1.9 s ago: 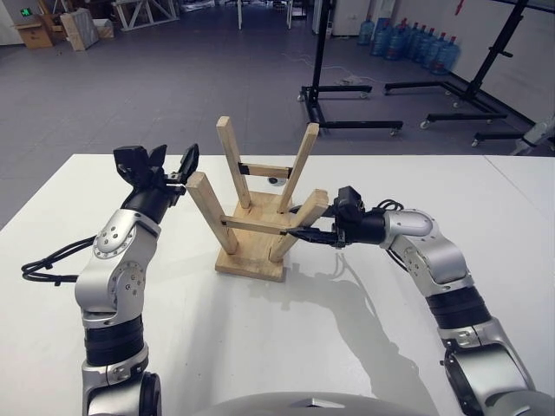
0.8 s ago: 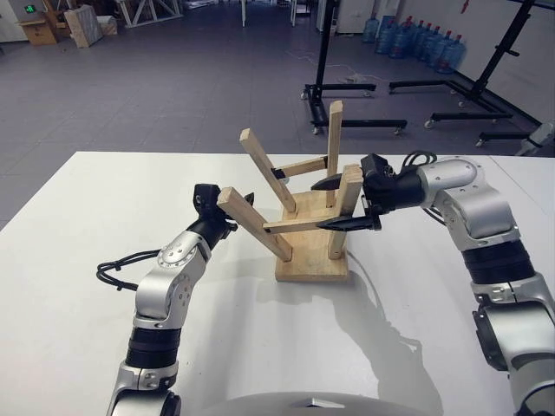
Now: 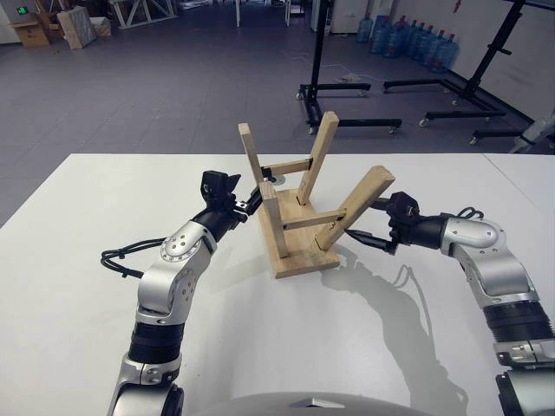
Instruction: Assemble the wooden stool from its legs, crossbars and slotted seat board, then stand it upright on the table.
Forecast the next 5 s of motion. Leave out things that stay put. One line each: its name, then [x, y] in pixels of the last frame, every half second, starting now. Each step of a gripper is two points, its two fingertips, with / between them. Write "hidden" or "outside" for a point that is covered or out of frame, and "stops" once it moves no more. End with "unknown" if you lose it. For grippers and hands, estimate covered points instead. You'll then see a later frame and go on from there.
wooden stool: [304, 208] [301, 200] [298, 200] [298, 200] [299, 199] [299, 198] [301, 197] [296, 197] [284, 205] [312, 215] [312, 215]
left gripper: [240, 174]/[265, 184] [234, 171]/[261, 178] [234, 172]/[262, 178] [232, 171]/[260, 178] [233, 164]/[262, 173] [248, 177]/[275, 190] [252, 178]/[278, 193] [237, 174]/[263, 188] [190, 171]/[217, 179] [200, 185]/[224, 194] [227, 228]/[244, 248]
right gripper: [357, 200]/[344, 230] [414, 127]/[375, 159] [371, 136]/[343, 168] [414, 64]/[366, 103] [445, 95]/[399, 112] [419, 119]/[381, 132] [414, 122]/[378, 137] [398, 128]/[365, 146] [341, 146]/[316, 180] [323, 159]/[303, 199] [369, 212]/[354, 243]

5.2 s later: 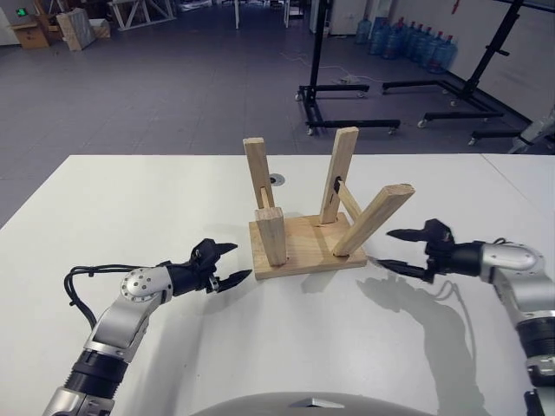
wooden stool: [312, 215] [312, 215] [311, 215] [310, 215] [275, 206] [249, 202] [245, 202] [245, 202] [245, 202] [249, 220] [253, 238]
left gripper: [238, 245]/[252, 270] [245, 244]/[260, 269] [253, 242]/[267, 268] [261, 240]/[275, 267] [259, 238]/[272, 264] [258, 235]/[272, 261] [254, 235]/[271, 256] [249, 235]/[269, 250] [244, 236]/[267, 244] [233, 241]/[251, 248] [223, 246]/[234, 252]
right gripper: [387, 233]/[375, 261] [378, 198]/[366, 227] [370, 163]/[358, 193] [362, 127]/[349, 159] [350, 131]/[337, 157] [397, 76]/[384, 97] [398, 86]/[385, 104] [384, 115]/[370, 131] [369, 144]/[356, 159] [374, 157]/[360, 169] [379, 171]/[365, 180]

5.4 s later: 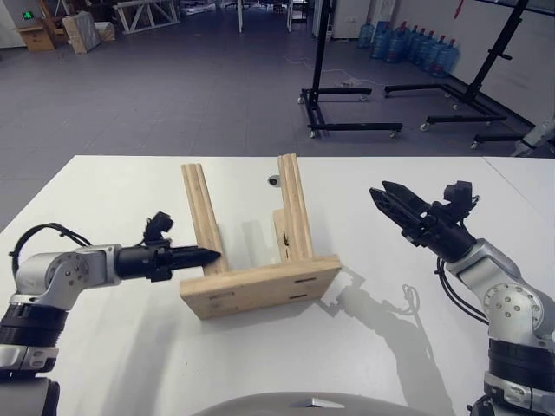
wooden stool: [256, 252] [249, 249] [242, 246] [247, 245] [253, 245] [254, 245] [262, 243] [280, 239] [297, 235] [308, 246] [313, 250]
left gripper: [215, 250]/[221, 255] [198, 260]/[201, 278] [180, 270]/[180, 301] [189, 274]/[191, 306] [201, 273]/[205, 304] [205, 272]/[210, 302] [207, 272]/[212, 300] [207, 264]/[215, 286] [208, 257]/[219, 272] [227, 289]/[238, 308] [249, 294]/[254, 315]
right gripper: [382, 182]/[369, 189] [356, 208]/[347, 226] [329, 234]/[324, 263] [326, 242]/[325, 273] [327, 253]/[327, 285] [314, 270]/[315, 299] [320, 274]/[320, 298] [347, 275]/[343, 297] [374, 276]/[366, 296] [394, 271]/[392, 275] [400, 263]/[401, 254]

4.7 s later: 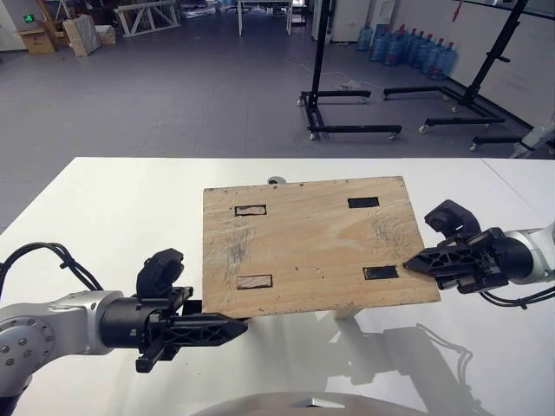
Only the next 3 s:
wooden stool: [312, 251] [314, 250] [318, 244] [320, 240] [315, 229] [312, 182] [316, 164]
left gripper: [236, 305]/[248, 327] [258, 286]/[258, 307] [261, 277]/[265, 298] [263, 270]/[269, 289] [254, 261]/[261, 280] [259, 224]/[272, 240] [244, 178]/[266, 196]
right gripper: [401, 268]/[402, 264] [399, 259]/[400, 248] [402, 260]/[410, 244] [404, 266]/[422, 247] [332, 286]/[339, 300] [313, 230]/[308, 248] [323, 168]/[305, 190]

